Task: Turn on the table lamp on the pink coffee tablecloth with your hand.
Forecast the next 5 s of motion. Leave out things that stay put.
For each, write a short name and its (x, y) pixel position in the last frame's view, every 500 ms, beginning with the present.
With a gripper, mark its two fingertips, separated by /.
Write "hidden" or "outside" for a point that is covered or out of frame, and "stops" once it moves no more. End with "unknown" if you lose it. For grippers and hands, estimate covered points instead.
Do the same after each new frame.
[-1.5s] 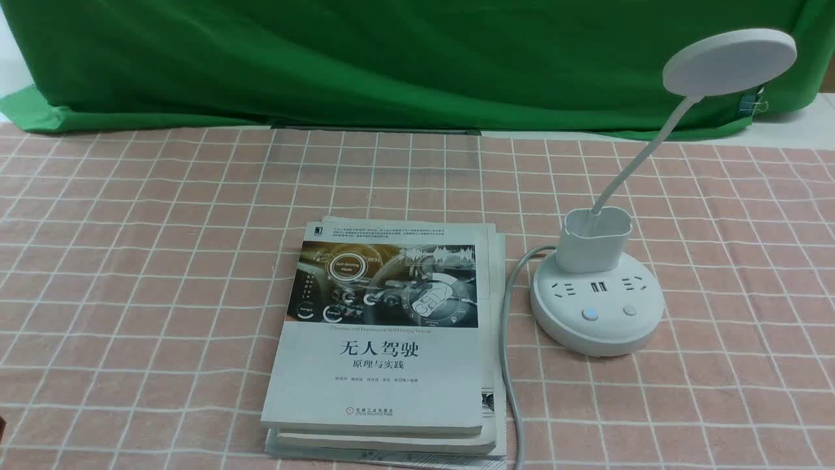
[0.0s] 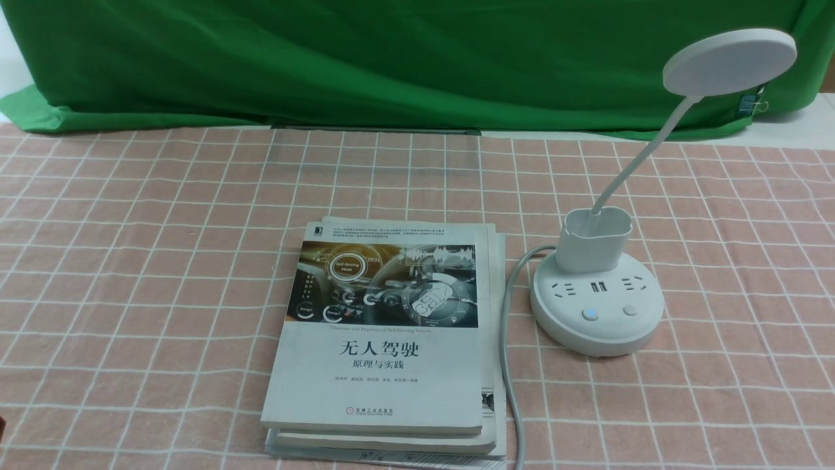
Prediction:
robot's right gripper: outside outside outside outside outside outside (806, 385)/(812, 384) (678, 315)/(683, 314) (629, 296)/(631, 295) (626, 307)/(629, 306) (657, 281)/(660, 280)

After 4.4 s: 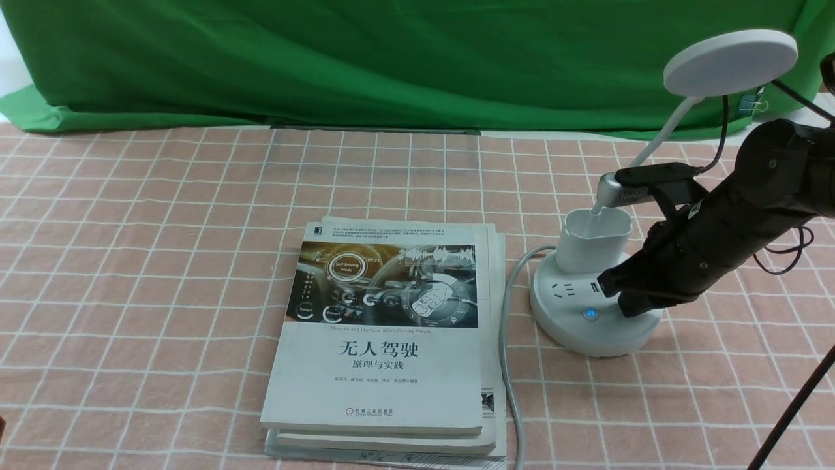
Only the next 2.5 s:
robot's right gripper: (626, 307)/(629, 306) (643, 280)/(646, 280) (734, 356)/(738, 355) (795, 296)/(804, 294) outside outside

